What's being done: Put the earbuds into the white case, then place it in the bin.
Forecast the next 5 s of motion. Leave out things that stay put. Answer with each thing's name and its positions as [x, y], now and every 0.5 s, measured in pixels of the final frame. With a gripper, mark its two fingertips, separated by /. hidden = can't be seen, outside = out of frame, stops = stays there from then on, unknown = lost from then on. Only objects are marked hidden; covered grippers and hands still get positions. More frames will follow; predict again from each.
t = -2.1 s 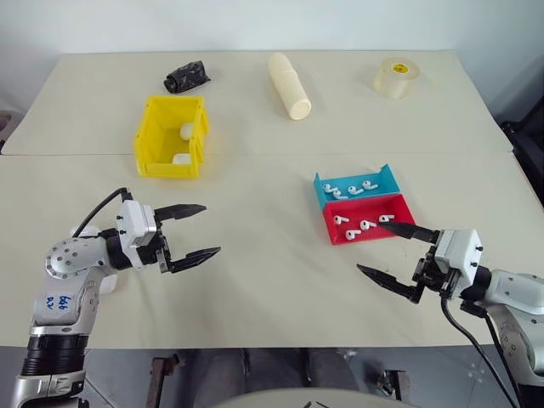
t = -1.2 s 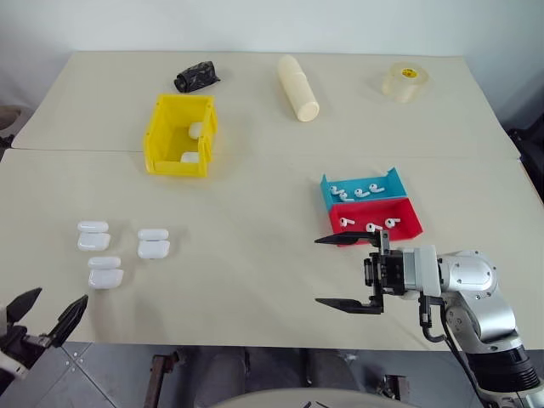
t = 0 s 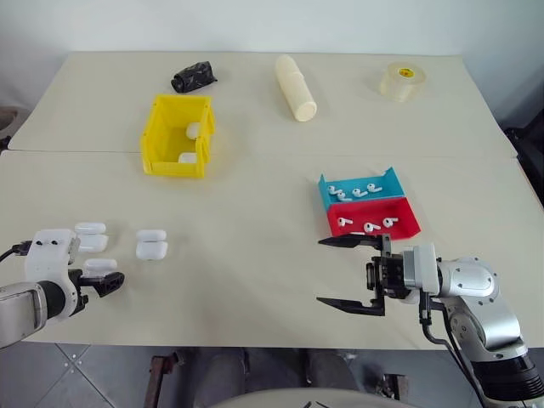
white earbud case: [101, 275] [101, 275] [98, 280] [101, 278] [107, 273] [145, 247] [263, 235] [297, 241] [290, 247] [296, 251] [312, 251]
left gripper: [88, 276]/[124, 276] [89, 278]/[124, 278] [86, 283]/[120, 284] [90, 285]/[128, 288] [94, 280]/[128, 284] [136, 249]/[166, 264] [259, 220]/[272, 260] [292, 223]/[306, 267] [285, 230]/[300, 274] [291, 234]/[305, 280] [307, 233]/[319, 279]
right gripper: [318, 242]/[316, 298] [319, 241]/[314, 296] [320, 240]/[314, 295] [319, 240]/[313, 294] [318, 239]/[312, 293] [328, 238]/[320, 290] [384, 251]/[363, 296] [431, 258]/[405, 299] [396, 220]/[384, 263] [369, 219]/[364, 256] [363, 225]/[361, 251]

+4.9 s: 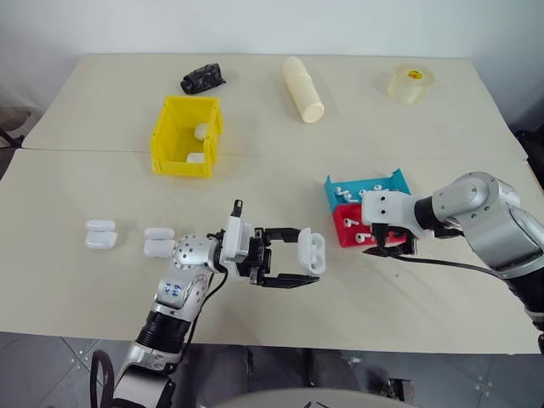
white earbud case: [312, 251] [310, 251] [312, 251] [309, 250] [308, 240] [308, 235] [310, 229] [311, 224] [302, 227] [288, 235] [298, 237]
white earbud: [363, 237] [363, 237] [360, 236] [363, 233] [343, 190] [343, 179] [330, 193] [319, 204] [308, 213] [292, 226] [302, 227]
left gripper: [307, 233]/[320, 279] [305, 234]/[319, 278] [306, 234]/[320, 278] [304, 233]/[319, 276] [303, 224]/[318, 268] [303, 221]/[319, 263] [304, 216]/[321, 257] [304, 212]/[322, 253] [297, 215]/[316, 255] [283, 223]/[303, 262] [293, 223]/[311, 262]
right gripper: [364, 224]/[362, 252] [360, 229]/[356, 247] [359, 233]/[357, 243] [361, 228]/[359, 240] [344, 184]/[334, 198] [343, 173]/[331, 185] [330, 187]/[319, 198] [319, 198]/[309, 209] [339, 195]/[321, 224] [382, 196]/[354, 237] [392, 175]/[370, 213]

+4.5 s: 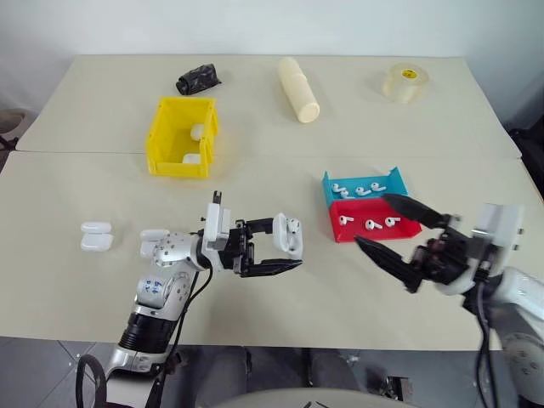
white earbud case: [288, 235] [298, 237] [308, 238] stops
white earbud: [292, 226] [302, 227] [311, 229] [314, 227] [315, 225] [315, 224] [314, 226] stops
white earbud: [377, 187] [377, 186] [378, 185] [378, 186] [378, 188] [378, 189] [379, 190] [382, 194] [383, 201] [388, 216] [388, 218]
red and blue tray: [371, 205] [372, 204] [372, 204] [372, 205] [371, 207] [371, 207] [371, 208] [370, 212] [371, 220] [380, 235] [380, 238]
left gripper: [283, 223]/[303, 262] [293, 223]/[311, 262] [303, 224]/[320, 262] [305, 223]/[322, 261] [306, 222]/[324, 259] [307, 221]/[325, 258] [306, 223]/[324, 259] stops
right gripper: [382, 196]/[354, 237] [392, 175]/[370, 213] [403, 154]/[385, 188] [392, 167]/[379, 201] [384, 179]/[377, 212] [380, 189]/[377, 217] [378, 192]/[373, 212] [376, 198]/[371, 210] [377, 208]/[372, 219] [383, 222]/[380, 233] [378, 226]/[382, 252]

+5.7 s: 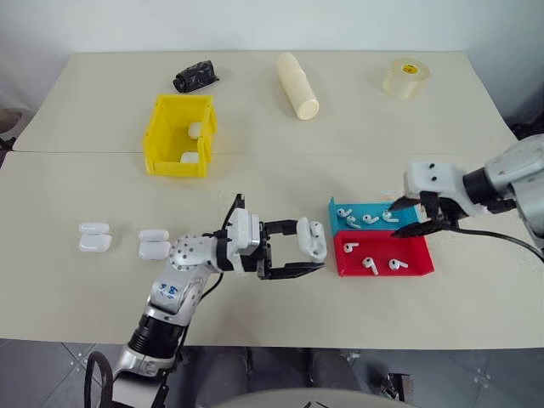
white earbud case: [312, 240] [314, 236] [314, 235] [313, 236] [312, 236] [313, 236] [312, 236] [311, 230] [313, 215] [311, 213] [309, 210]
white earbud: [315, 230] [318, 226] [317, 225] [316, 226] [316, 227] [317, 227] [315, 227] [316, 220] [318, 206] [316, 203] [314, 201]
white earbud: [389, 218] [390, 218] [391, 219] [392, 220] [391, 217] [390, 215] [383, 199] [356, 177] [326, 184] [321, 200] [317, 216]
left gripper: [307, 225]/[325, 265] [309, 223]/[327, 262] [309, 222]/[327, 260] [308, 223]/[325, 261] [307, 223]/[325, 261] [308, 223]/[326, 261] [306, 222]/[324, 261] [306, 216]/[323, 255] [308, 205]/[326, 242] [307, 203]/[324, 239] [305, 201]/[322, 235]
right gripper: [388, 209]/[390, 235] [390, 195]/[388, 228] [389, 197]/[385, 227] [391, 204]/[389, 226] [389, 208]/[387, 223] [387, 209]/[385, 220] [380, 194]/[377, 205] [353, 171]/[347, 183] [326, 179]/[317, 190] [322, 193]/[314, 207] [319, 207]/[311, 224]

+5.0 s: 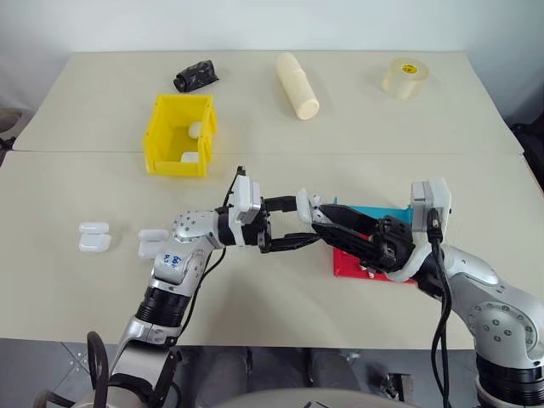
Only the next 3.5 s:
white earbud case: [309, 210] [304, 220] [303, 229] [260, 191] [201, 132] [178, 111] [177, 128] [175, 130]
left gripper: [305, 201]/[322, 235] [301, 207]/[310, 241] [300, 214]/[304, 247] [252, 184]/[269, 207] [190, 134]/[219, 143] [167, 114]/[197, 112] [179, 140]/[206, 146] [196, 158]/[221, 191]
right gripper: [319, 207]/[311, 224] [311, 208]/[307, 216] [307, 220]/[306, 224] [342, 220]/[332, 239] [368, 209]/[348, 246] [366, 199]/[343, 240] stops

